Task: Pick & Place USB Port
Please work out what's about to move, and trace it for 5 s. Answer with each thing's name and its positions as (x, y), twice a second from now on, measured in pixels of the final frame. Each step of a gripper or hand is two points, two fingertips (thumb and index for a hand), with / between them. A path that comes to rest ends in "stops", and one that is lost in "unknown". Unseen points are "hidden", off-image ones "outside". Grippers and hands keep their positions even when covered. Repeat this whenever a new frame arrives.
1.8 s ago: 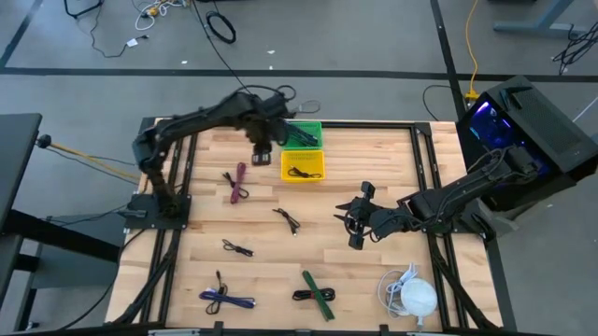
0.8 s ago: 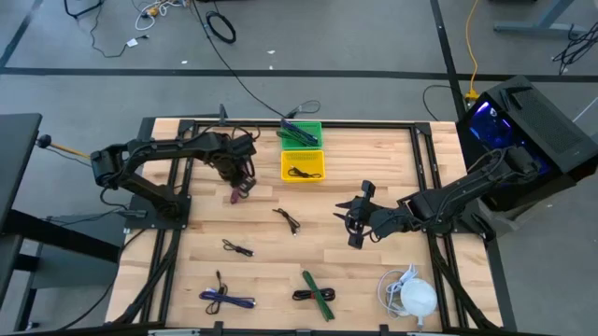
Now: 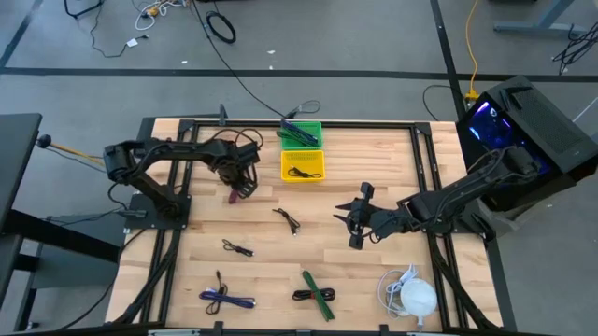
maroon coiled cable: (238, 183) (243, 184) (244, 183) (244, 182) (248, 172) (262, 136) hidden hidden hidden hidden hidden
human hand: outside outside outside outside outside outside outside (258, 330)/(255, 320) (278, 325)/(276, 315) (283, 324)/(279, 314) (271, 327)/(267, 316)
robot's left gripper: (238, 185)/(242, 187) (244, 185)/(248, 187) (240, 181)/(248, 187) (244, 184)/(244, 184) (247, 173)/(247, 173) (252, 132)/(252, 132) (264, 119)/(264, 119) (279, 123)/(279, 123) (295, 122)/(295, 122) (297, 126)/(297, 126) (296, 121)/(294, 124)

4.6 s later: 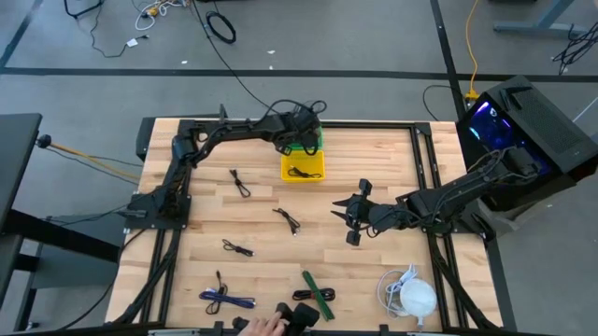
black USB cable: (240, 184) (240, 184) (240, 184) (240, 184) hidden hidden hidden hidden hidden hidden (297, 156)
human hand: (284, 323)/(279, 313) (268, 328)/(264, 316) outside outside outside outside outside outside outside outside outside
robot's left gripper: (298, 126)/(297, 127) (293, 118)/(292, 121) (262, 135)/(263, 139) (229, 183)/(228, 186) (231, 184)/(230, 187) (242, 182)/(239, 188) (246, 182)/(242, 190) (246, 185)/(242, 193) (247, 186)/(247, 186) (283, 171)/(283, 172) (301, 157)/(301, 158)

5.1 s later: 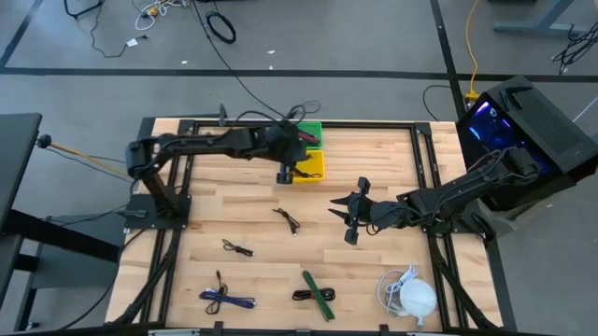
black USB cable: (297, 156) hidden hidden hidden (319, 160) stops
robot's left gripper: (304, 157)/(304, 158) (310, 156)/(310, 156) (309, 157)/(309, 158) (308, 154)/(309, 159) (307, 151)/(308, 157) (275, 160)/(275, 165) (248, 200)/(248, 205) (242, 243)/(240, 248) (240, 243)/(238, 248) (241, 248)/(239, 253) (241, 249)/(239, 254)

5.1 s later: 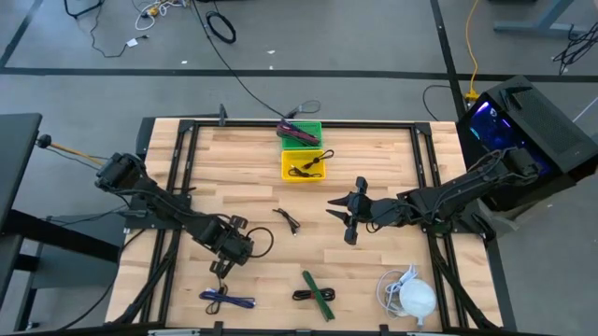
black USB cable: hidden hidden hidden hidden (295, 153) (300, 155) (300, 161) (299, 167) stops
robot's left gripper: (241, 249)/(239, 254) (239, 249)/(238, 253) (258, 236)/(257, 237) (285, 184)/(285, 185) (302, 149)/(302, 150) (305, 155)/(305, 157) (305, 154)/(306, 162) (298, 193)/(297, 201) (288, 208)/(284, 215) (288, 209)/(284, 218) (286, 216)/(286, 217)

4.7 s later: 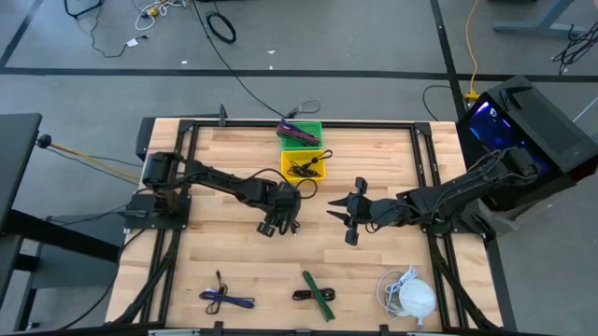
black USB cable: (288, 220) (290, 220) (297, 186) (300, 172) (304, 158) (300, 165) stops
robot's left gripper: (288, 210)/(284, 219) (286, 216)/(286, 217) (294, 182)/(294, 183) (300, 151)/(300, 153) (300, 159)/(300, 160) (300, 161)/(301, 165) (299, 159)/(300, 164) (275, 188)/(276, 192) (263, 227)/(262, 231) (262, 239)/(262, 244) (261, 241)/(261, 246)
robot's right gripper: (327, 211)/(328, 204) (327, 211)/(329, 204) (327, 211)/(329, 204) (327, 211)/(328, 204) (327, 211)/(329, 204) (327, 208)/(329, 200) (327, 208)/(329, 200) (328, 234)/(329, 227) (322, 268)/(322, 262) (312, 290)/(312, 282) (308, 297)/(308, 286)

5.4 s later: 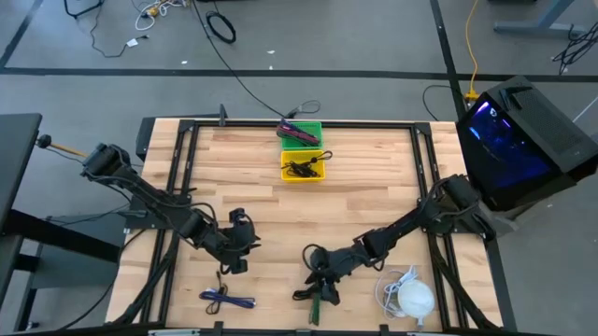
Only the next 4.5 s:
robot's right gripper: (306, 293)/(305, 284) (319, 269)/(321, 262) (331, 279)/(333, 271) (330, 282)/(332, 275) (311, 277)/(312, 269) (313, 280)/(314, 272) (311, 280)/(312, 273) (308, 281)/(308, 274) (307, 280)/(308, 272) (307, 275)/(307, 275)

